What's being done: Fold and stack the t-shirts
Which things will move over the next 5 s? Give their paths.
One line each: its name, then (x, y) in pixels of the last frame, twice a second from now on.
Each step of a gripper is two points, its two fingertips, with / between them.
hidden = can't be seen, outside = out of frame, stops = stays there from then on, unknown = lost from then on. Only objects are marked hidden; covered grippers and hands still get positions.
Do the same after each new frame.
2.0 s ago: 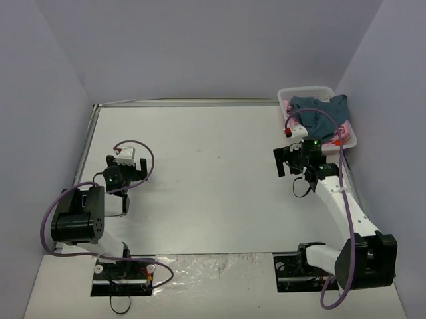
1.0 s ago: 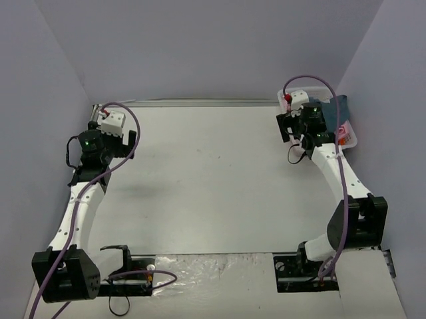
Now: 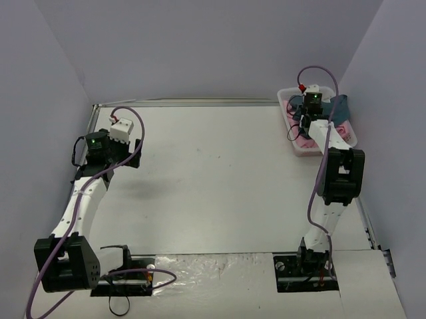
dark teal t-shirt: (319, 115) (294, 103) (243, 124) (204, 156) (198, 172) (198, 172) (198, 172) (198, 172) (198, 172) (219, 145) (210, 143)
robot's left gripper: (118, 148)/(140, 154) (119, 150)/(141, 156) (117, 149)/(139, 155) (108, 149)/(131, 152) (131, 152)/(150, 159) (161, 154)/(174, 163) (169, 166)/(180, 174) (175, 170)/(175, 170) (172, 167)/(172, 167) (151, 121)/(152, 121) (142, 131)/(142, 131)
robot's right gripper: (314, 122)/(315, 122) (300, 99)/(302, 99) (264, 95)/(265, 94) (237, 149)/(252, 133) (258, 154)/(268, 145) (258, 162)/(268, 154) (255, 167)/(263, 161) (247, 175)/(255, 167) (236, 174)/(236, 174) (261, 117)/(261, 117) (257, 121)/(257, 121)

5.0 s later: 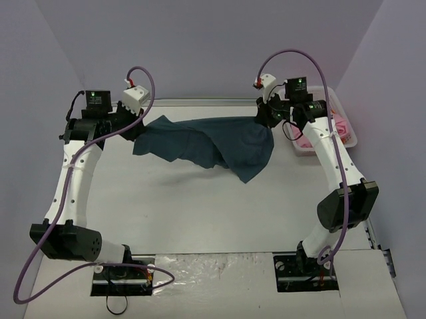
dark teal t-shirt: (210, 143) (197, 152) (199, 146) (180, 153) (167, 164) (172, 170) (174, 172) (174, 172) (184, 169) (197, 169) (210, 169)
robot's left gripper: (142, 131)/(142, 131) (125, 121)/(125, 121) (121, 103)/(121, 103) (118, 99)/(118, 99) (145, 122)/(145, 122) (173, 141)/(173, 141) (185, 144)/(185, 144) (188, 146)/(188, 146) (177, 142)/(190, 151) (164, 147)/(177, 157) (157, 162)/(164, 167)
robot's right gripper: (257, 121)/(257, 121) (237, 151)/(237, 151) (241, 138)/(241, 138) (255, 143)/(263, 130) (229, 149)/(235, 137) (212, 148)/(213, 137) (199, 156)/(198, 147) (191, 148)/(191, 145) (215, 138)/(215, 138) (254, 139)/(254, 139) (266, 146)/(266, 146)

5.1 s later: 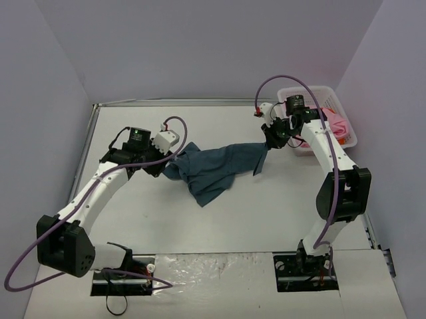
dark teal t-shirt: (212, 169) (213, 172) (210, 175) (210, 176) (211, 177) (211, 176) (217, 169) (233, 149) (235, 148) stops
robot's left gripper: (157, 165)/(163, 170) (165, 168)/(171, 173) (173, 168)/(177, 171) (174, 170)/(176, 171) (145, 157)/(148, 159) (139, 162)/(143, 164) (145, 164)/(151, 167) (173, 173)/(179, 179) (192, 161)/(198, 166) (197, 152)/(203, 157) (209, 149)/(209, 149)
robot's right gripper: (267, 147)/(267, 147) (265, 152)/(265, 152) (236, 199)/(234, 190) (241, 156)/(243, 146) (208, 156)/(209, 147) (198, 168)/(198, 168) (211, 135)/(211, 135) (244, 126)/(244, 126) (252, 130)/(252, 130) (252, 135)/(252, 135) (258, 134)/(258, 134)

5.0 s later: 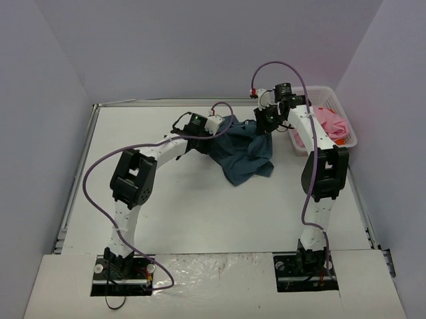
dark teal t-shirt: (240, 148) (222, 142) (215, 136) (203, 169) (200, 171) (198, 171) (196, 171) (197, 171) (197, 170) (196, 167) (198, 157)
robot's left gripper: (209, 149)/(209, 149) (156, 120)/(156, 120) (135, 121)/(135, 121) (141, 142)/(141, 142) (139, 149)/(139, 149) (133, 150)/(133, 150) stops
robot's right gripper: (258, 134)/(258, 134) (271, 122)/(271, 122) (271, 120)/(271, 120) (265, 144)/(271, 139) (245, 190)/(245, 181) (238, 205)/(235, 195) (226, 216)/(223, 207) (210, 215)/(207, 208) (206, 215)/(204, 209) (199, 205)/(199, 205) (213, 200)/(213, 200)

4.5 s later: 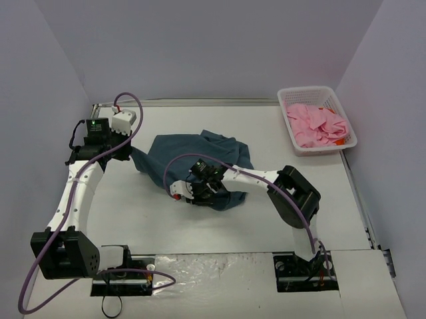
dark teal t-shirt: (196, 167) (198, 157) (200, 147) (200, 136) (203, 144) (201, 162) (198, 134) (214, 115) (216, 127) (205, 152) (207, 163)
robot's left gripper: (131, 152)/(131, 152) (131, 152)/(131, 152) (121, 132)/(121, 132) (114, 119)/(114, 119) (102, 142)/(102, 142) (88, 115)/(88, 115) (118, 119)/(118, 119) (92, 85)/(92, 85) (82, 103)/(82, 103) (107, 99)/(107, 99) (124, 125)/(136, 129)
robot's right gripper: (200, 206)/(200, 206) (210, 206)/(210, 206) (250, 127)/(250, 127) (263, 101)/(263, 101) (291, 114)/(291, 114) (297, 86)/(297, 86) (272, 89)/(272, 89) (308, 54)/(308, 54) (339, 78)/(339, 78) (291, 80)/(291, 80) (262, 124)/(274, 118)

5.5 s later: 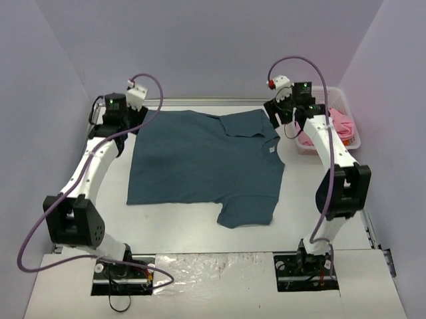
robot's left gripper: (116, 116)/(132, 123) (127, 174)/(134, 181) (131, 194)/(136, 202) (129, 202)/(132, 208) (129, 199)/(129, 199) (128, 187)/(128, 187) (129, 188)/(129, 188) (129, 188)/(129, 188) (129, 188)/(129, 188) (130, 187)/(130, 187) (123, 176)/(123, 176)
robot's right gripper: (271, 121)/(284, 113) (275, 158)/(288, 148) (275, 163)/(288, 153) (276, 166)/(288, 156) (270, 183)/(277, 174) (267, 201)/(269, 195) (272, 213)/(274, 206) (268, 226)/(268, 218) (262, 226)/(262, 217) (261, 221)/(261, 221) (261, 203)/(261, 203)

